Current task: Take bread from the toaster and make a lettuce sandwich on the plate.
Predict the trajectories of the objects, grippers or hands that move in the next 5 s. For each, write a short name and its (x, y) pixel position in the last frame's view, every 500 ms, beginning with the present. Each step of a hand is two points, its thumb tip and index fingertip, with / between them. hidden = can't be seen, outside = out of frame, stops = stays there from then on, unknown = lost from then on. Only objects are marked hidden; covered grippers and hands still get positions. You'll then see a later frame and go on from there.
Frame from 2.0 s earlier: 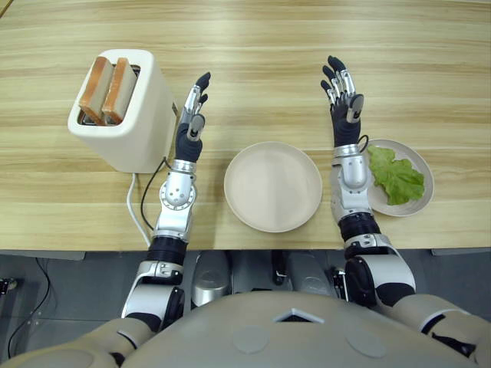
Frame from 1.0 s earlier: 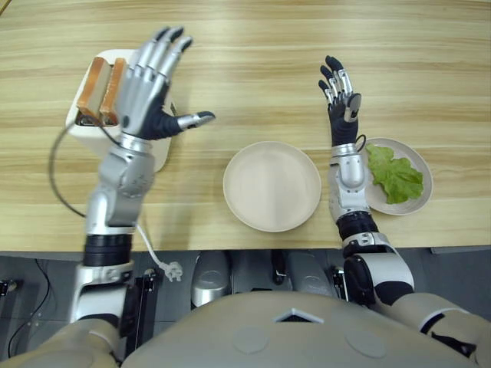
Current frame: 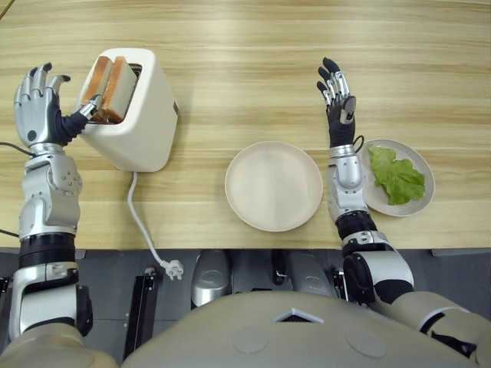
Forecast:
bread slice: (98, 90) (86, 68) (75, 47) (134, 44) (257, 105) (291, 178) (285, 189) (280, 186) stops
bread slice: (120, 90) (121, 90) (121, 89) (124, 88) (128, 87) (128, 87) (128, 87) (128, 87) (130, 87) (123, 91) (121, 92)
left robot hand: (100, 98)/(68, 78) (82, 63)/(51, 50) (64, 28)/(33, 23) (116, 20)/(92, 12) (239, 85)/(227, 69) (277, 158)/(272, 148) (270, 171)/(268, 162) (249, 147)/(238, 120) (233, 135)/(223, 105) (233, 137)/(224, 110) (234, 140)/(225, 115)
right robot hand: (352, 97)/(325, 58) (352, 97)/(325, 57) (353, 97)/(326, 56) (379, 88)/(358, 39) (430, 75)/(422, 14) (450, 76)/(449, 12) (450, 77)/(452, 11) (450, 77)/(453, 11) (402, 137)/(428, 85) (389, 183)/(409, 138) (383, 197)/(402, 156)

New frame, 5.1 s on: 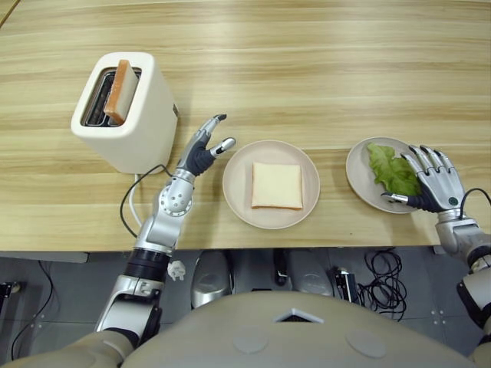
bread slice: (121, 92) (122, 92) (124, 92) (124, 92) (124, 92) (124, 92) (124, 90) (124, 90) (124, 90) (126, 90) (131, 87)
green lettuce leaf: (394, 172) (394, 170) (406, 165) (400, 159) (376, 142) (331, 118) (270, 159) (272, 179) (270, 184) (272, 186) (275, 186)
small glossy beige plate: (388, 175) (388, 175) (411, 169) (410, 168) (410, 167) (411, 168) (411, 168) (411, 168) (411, 168) (412, 169) (414, 173)
left robot hand: (234, 141)/(226, 116) (236, 141)/(226, 117) (234, 143)/(226, 119) (234, 141)/(226, 118) (235, 141)/(226, 118) (236, 140)/(227, 117) (229, 127)/(219, 103) (229, 127)/(219, 103) (229, 128)/(219, 107) (229, 127)/(218, 102) (217, 109)/(196, 63)
right robot hand: (382, 195)/(402, 155) (377, 191)/(395, 162) (395, 176)/(399, 147) (391, 166)/(393, 147) (372, 149)/(372, 134) (337, 129)/(335, 112) (275, 160)/(269, 153) (276, 186)/(270, 182) (276, 198)/(265, 184) (286, 212)/(252, 157) (297, 177)/(266, 104)

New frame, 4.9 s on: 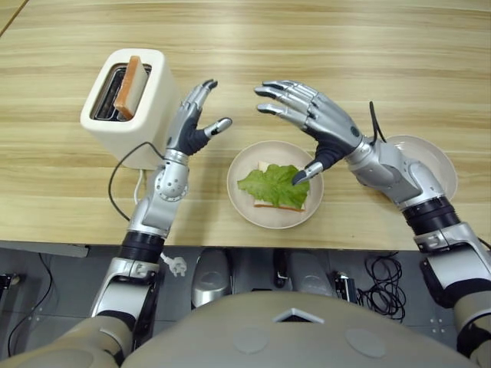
bread slice: (131, 87) (131, 87) (131, 87) (129, 85) (133, 70) (145, 34) (220, 105) (284, 181) (283, 180) (284, 180) (286, 181)
left robot hand: (231, 121)/(216, 82) (169, 76)/(126, 16) (139, 87)/(97, 51) (134, 93)/(107, 70) (133, 75)/(111, 62) (137, 21)/(108, 12) (210, 84)/(194, 76) (275, 159)/(276, 151) (278, 159)/(275, 151) (280, 152)/(275, 145) (277, 115)/(271, 88)
right robot hand: (294, 182)/(258, 108) (309, 161)/(293, 88) (317, 155)/(309, 79) (316, 155)/(309, 81) (317, 153)/(311, 79) (321, 149)/(319, 71) (322, 189)/(301, 115) (315, 232)/(275, 171) (311, 236)/(273, 188) (307, 226)/(275, 185) (306, 223)/(277, 186)

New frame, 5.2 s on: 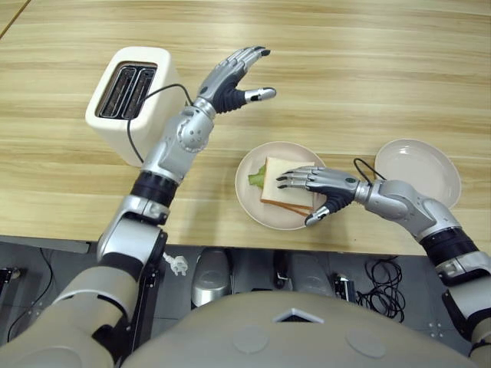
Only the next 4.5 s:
bread slice: (291, 189) (292, 189) (292, 189) (292, 189) (290, 189) (292, 178) (295, 149) (297, 129) (299, 120) (299, 120)
bread slice: (288, 182) (289, 183) (289, 183) (289, 183) (288, 183) (290, 172) (293, 141) (295, 121) (298, 113) (298, 113)
green lettuce leaf: (285, 181) (286, 182) (286, 182) (286, 182) (284, 182) (286, 171) (290, 142) (293, 123) (296, 114) (296, 114)
large beige plate: (284, 186) (286, 187) (286, 187) (286, 187) (284, 187) (286, 175) (290, 145) (293, 124) (295, 116) (295, 116)
left robot hand: (275, 93)/(269, 51) (255, 101)/(259, 97) (242, 153)/(249, 148) (229, 198)/(235, 195) (230, 221)/(236, 216) (244, 218)/(249, 212) (253, 185)/(257, 179) (255, 153)/(256, 139) (254, 127)/(250, 101) (213, 112)/(232, 71)
right robot hand: (306, 224)/(278, 187) (309, 159)/(306, 154) (336, 174)/(331, 170) (346, 209)/(341, 205) (339, 225)/(334, 222) (325, 226)/(320, 223) (314, 198)/(309, 195) (309, 169)/(300, 154) (308, 149)/(292, 113) (391, 101)/(356, 36)

